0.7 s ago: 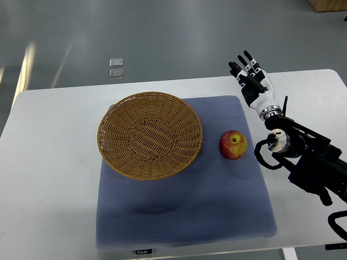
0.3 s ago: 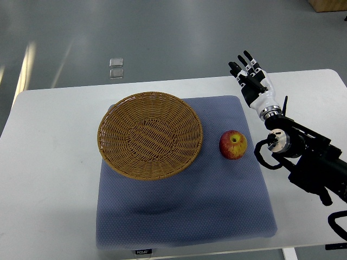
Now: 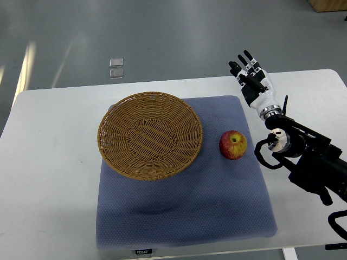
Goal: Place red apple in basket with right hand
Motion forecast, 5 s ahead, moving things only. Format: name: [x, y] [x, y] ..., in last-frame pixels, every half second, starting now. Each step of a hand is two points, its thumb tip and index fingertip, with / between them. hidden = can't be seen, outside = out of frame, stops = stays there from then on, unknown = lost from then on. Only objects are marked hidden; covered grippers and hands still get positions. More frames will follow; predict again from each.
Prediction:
red apple: [233, 145] [233, 145] [233, 145] [233, 145] [233, 145] [233, 145] [233, 145] [233, 145] [233, 145] [233, 143] [231, 123]
black and white robot hand: [230, 63]/[245, 51] [240, 55]/[254, 37] [250, 47]/[264, 22] [260, 40]/[273, 8] [244, 82]/[231, 41] [238, 124]/[206, 88] [242, 149]/[206, 123] [241, 156]/[206, 133] [240, 159]/[208, 139] [237, 156]/[214, 142] [234, 136]/[212, 122]

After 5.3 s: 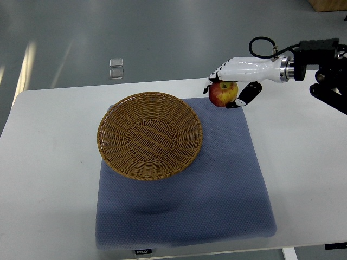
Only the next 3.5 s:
red apple: [223, 93] [175, 104] [168, 133] [160, 136] [161, 139] stops
black and white robot hand: [227, 106]/[204, 93] [180, 117]/[155, 106] [174, 146]/[149, 135] [172, 147]/[141, 129] [169, 137]/[134, 113] [168, 78]/[149, 33] [194, 35]/[203, 3] [215, 30]/[229, 14]

